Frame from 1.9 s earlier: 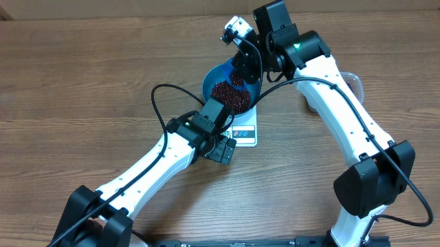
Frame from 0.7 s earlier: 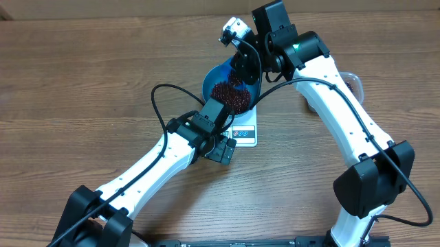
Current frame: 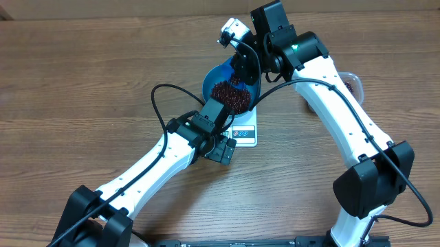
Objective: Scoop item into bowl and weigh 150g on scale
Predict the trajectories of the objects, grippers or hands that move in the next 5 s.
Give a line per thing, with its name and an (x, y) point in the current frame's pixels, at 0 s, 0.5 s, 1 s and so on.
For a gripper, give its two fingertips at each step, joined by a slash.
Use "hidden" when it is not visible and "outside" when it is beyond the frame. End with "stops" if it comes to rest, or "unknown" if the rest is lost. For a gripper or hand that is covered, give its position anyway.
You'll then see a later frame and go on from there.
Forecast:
blue measuring scoop: (236, 73) (236, 73) (237, 73) (238, 72) (239, 72) (243, 63) (274, 55) (307, 63) (328, 78) (341, 88) (340, 87)
robot's right gripper: (234, 64)/(234, 64) (233, 64)/(234, 64) (233, 64)/(233, 64) (228, 65)/(228, 65) (232, 59)/(232, 59) (234, 55)/(234, 55) (273, 34)/(273, 34) (334, 50)/(334, 50) (345, 66)/(345, 66) (334, 77)/(334, 77) (324, 77)/(324, 77)

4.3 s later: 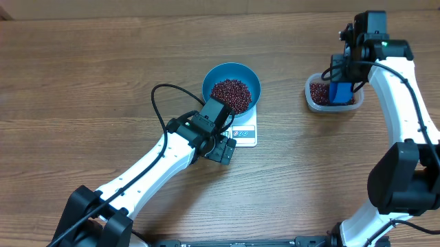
blue measuring scoop: (341, 88) (340, 87) (339, 86) (338, 86) (334, 71) (299, 60) (263, 61) (242, 70) stops
robot's right gripper: (340, 75)/(340, 75) (325, 77)/(325, 77) (327, 78)/(327, 78) (343, 73)/(343, 73) (342, 59)/(342, 59) (312, 48)/(312, 48) (267, 51)/(267, 51) (244, 60)/(244, 60) (240, 63)/(240, 63) stops

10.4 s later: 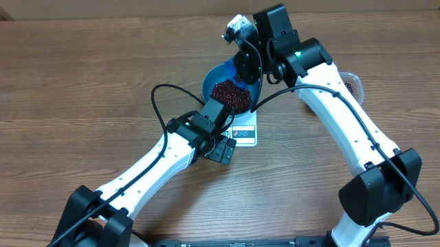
blue measuring scoop: (239, 71) (237, 69) (237, 65) (241, 68) (238, 71) (232, 76) (232, 78) (233, 79) (235, 82) stops
robot's right gripper: (237, 61)/(237, 61) (236, 57)/(236, 57) (242, 50)/(242, 50) (245, 51)/(245, 51) (245, 55)/(245, 55) (229, 64)/(229, 64) (231, 63)/(231, 63) (231, 64)/(231, 64) (232, 70)/(232, 70) (232, 73)/(232, 73) (231, 75)/(231, 75)

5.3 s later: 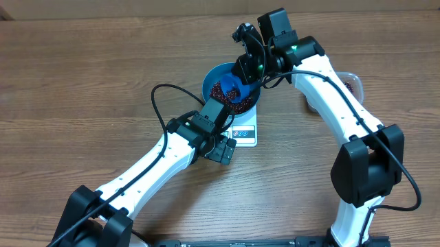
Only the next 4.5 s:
blue measuring scoop: (236, 86) (243, 76) (244, 68) (245, 65) (246, 69) stops
robot's right gripper: (235, 70)/(235, 70) (248, 59)/(248, 59) (252, 54)/(252, 54) (255, 47)/(255, 47) (258, 47)/(258, 47) (239, 60)/(239, 60) stops

